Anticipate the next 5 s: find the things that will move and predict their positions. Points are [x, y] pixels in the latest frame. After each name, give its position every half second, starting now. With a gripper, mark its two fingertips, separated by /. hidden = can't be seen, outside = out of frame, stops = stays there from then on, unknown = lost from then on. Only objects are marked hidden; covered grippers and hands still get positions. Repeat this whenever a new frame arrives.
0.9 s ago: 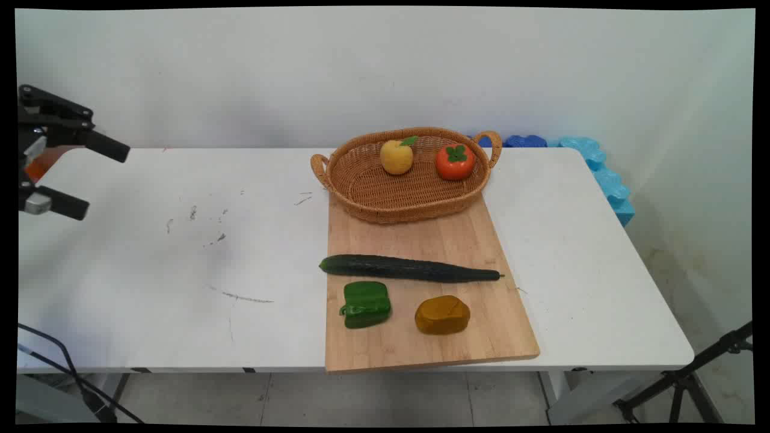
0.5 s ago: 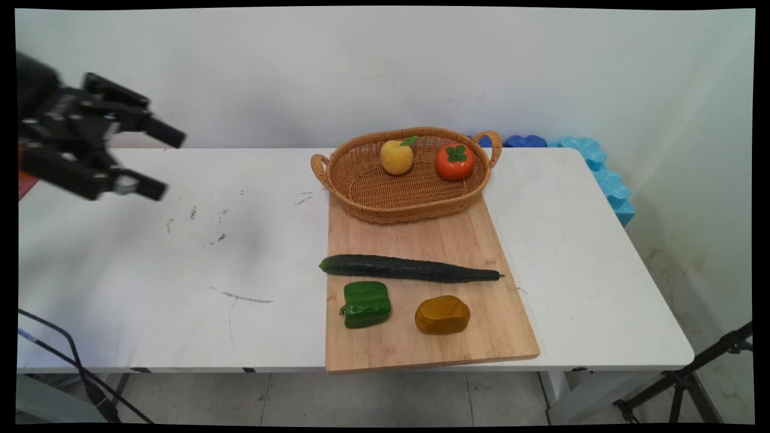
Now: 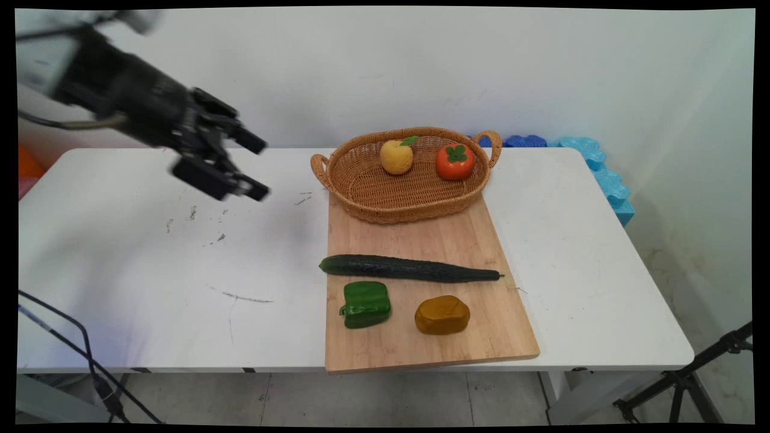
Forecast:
dark green cucumber: [409, 268] [409, 268] [409, 268] [409, 268] [409, 268] [410, 267] [412, 255] [414, 210] [406, 159] [395, 141] [390, 144]
black robot gripper: [263, 148]/[265, 194] [328, 173]/[339, 216] [368, 202]/[380, 244] [395, 229]/[403, 268] [410, 244]/[416, 282] [416, 251]/[420, 278] [421, 245]/[425, 265] [425, 199]/[430, 218] [421, 147]/[426, 163] [412, 128]/[417, 142] [408, 129]/[415, 143]

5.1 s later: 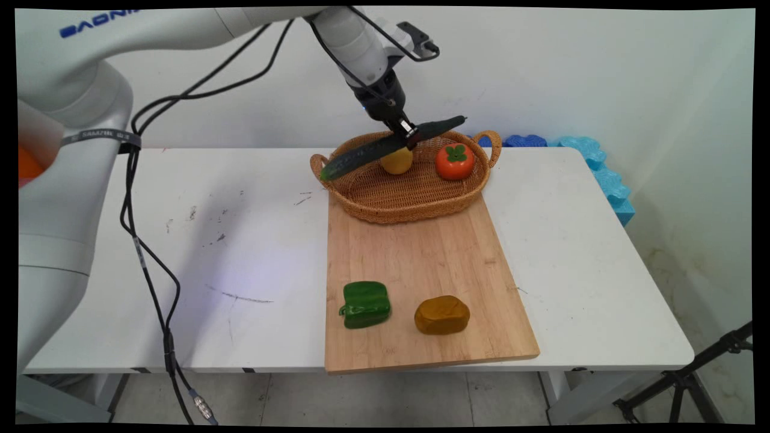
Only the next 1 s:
dark green cucumber: [390, 146] [398, 152] [408, 152]
black robot gripper: [408, 130]/[415, 144] [414, 135]/[423, 147] [422, 135]/[431, 147]

